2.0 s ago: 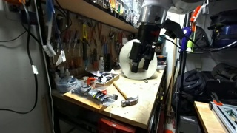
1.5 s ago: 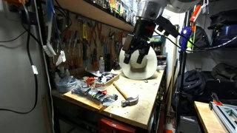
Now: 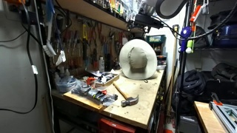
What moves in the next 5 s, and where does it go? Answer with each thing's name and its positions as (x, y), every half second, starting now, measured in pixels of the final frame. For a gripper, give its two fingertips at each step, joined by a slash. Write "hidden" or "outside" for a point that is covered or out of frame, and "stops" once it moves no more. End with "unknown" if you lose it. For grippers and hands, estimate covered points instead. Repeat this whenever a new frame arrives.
beige wide-brimmed hat: (138, 59) (138, 59) (138, 59) (138, 59) (138, 59) (138, 59) (137, 59) (133, 55) (124, 53) (115, 56) (111, 58)
gripper: (141, 37)/(129, 34) (144, 37)/(133, 35) (148, 40)/(137, 39) (147, 45)/(136, 45) (144, 47)/(134, 47) (139, 48)/(134, 47) (136, 47)/(135, 47) (134, 40)/(133, 40) (126, 37)/(125, 37) (118, 37)/(118, 37) (116, 39)/(116, 39)

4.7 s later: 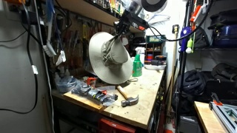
beige wide-brimmed hat: (111, 58) (111, 58) (110, 58) (106, 56) (104, 57) (103, 60) (103, 63) (103, 66) stops
gripper: (116, 39)/(116, 39) (116, 39)/(116, 39) (115, 39)/(115, 39) (111, 37)/(110, 37) (108, 39)/(108, 39) (107, 43)/(107, 43) (105, 48)/(105, 48) (105, 53)/(105, 53) (104, 55)/(102, 54) (108, 51)/(100, 47) (118, 51)/(108, 49)

